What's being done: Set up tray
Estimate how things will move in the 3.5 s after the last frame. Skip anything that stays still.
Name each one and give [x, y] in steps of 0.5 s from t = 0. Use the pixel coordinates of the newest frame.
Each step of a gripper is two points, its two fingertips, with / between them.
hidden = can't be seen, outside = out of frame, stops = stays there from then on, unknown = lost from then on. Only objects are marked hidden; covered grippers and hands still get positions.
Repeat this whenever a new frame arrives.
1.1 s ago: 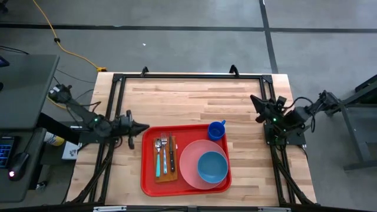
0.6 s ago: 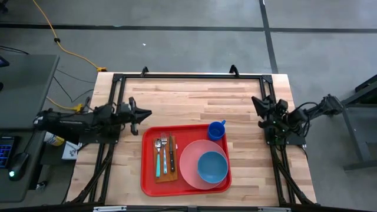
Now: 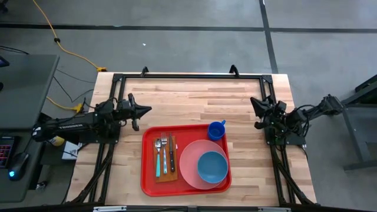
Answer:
robot's left gripper: [152, 108]/[152, 109] [151, 107]/[152, 108] [151, 107]/[152, 109] [149, 112]/[149, 115] [149, 120]/[149, 123] stops
robot's right gripper: [250, 99]/[250, 99] [244, 100]/[244, 100] [234, 114]/[234, 114] [240, 112]/[240, 112] [238, 117]/[238, 117] [235, 123]/[235, 123] [236, 118]/[236, 118] [236, 118]/[236, 118]

